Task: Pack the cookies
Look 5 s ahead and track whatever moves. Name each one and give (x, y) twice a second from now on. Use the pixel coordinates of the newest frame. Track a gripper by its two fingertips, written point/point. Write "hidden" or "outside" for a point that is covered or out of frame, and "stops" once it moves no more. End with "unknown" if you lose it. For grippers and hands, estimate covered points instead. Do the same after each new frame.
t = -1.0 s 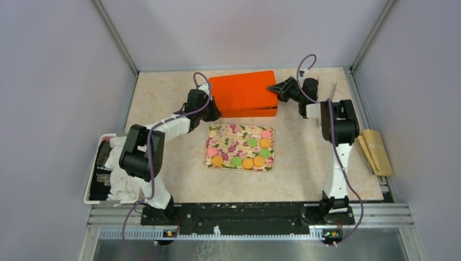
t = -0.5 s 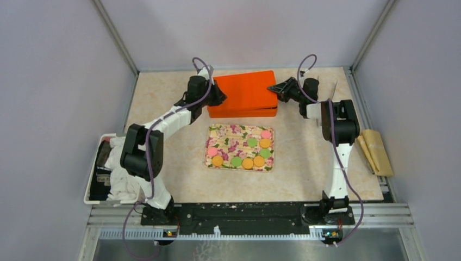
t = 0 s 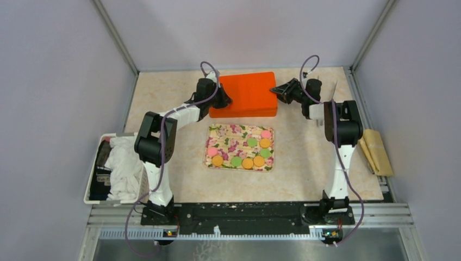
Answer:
robot's left gripper: (232, 101)/(232, 101) (238, 100)/(238, 100) (237, 98)/(237, 98) (190, 96)/(190, 96) (207, 101)/(207, 101) (212, 101)/(212, 101) (213, 102)/(213, 102) (213, 102)/(213, 102) (214, 102)/(214, 102) (209, 96)/(209, 96) (192, 83)/(208, 77)
robot's right gripper: (271, 90)/(272, 92) (278, 83)/(282, 89) (287, 85)/(288, 86) (289, 91)/(289, 91) (286, 96)/(286, 96) (280, 98)/(280, 99) (290, 93)/(290, 93) (280, 81)/(280, 81) (278, 102)/(278, 102) (278, 96)/(279, 96) (273, 80)/(290, 83)

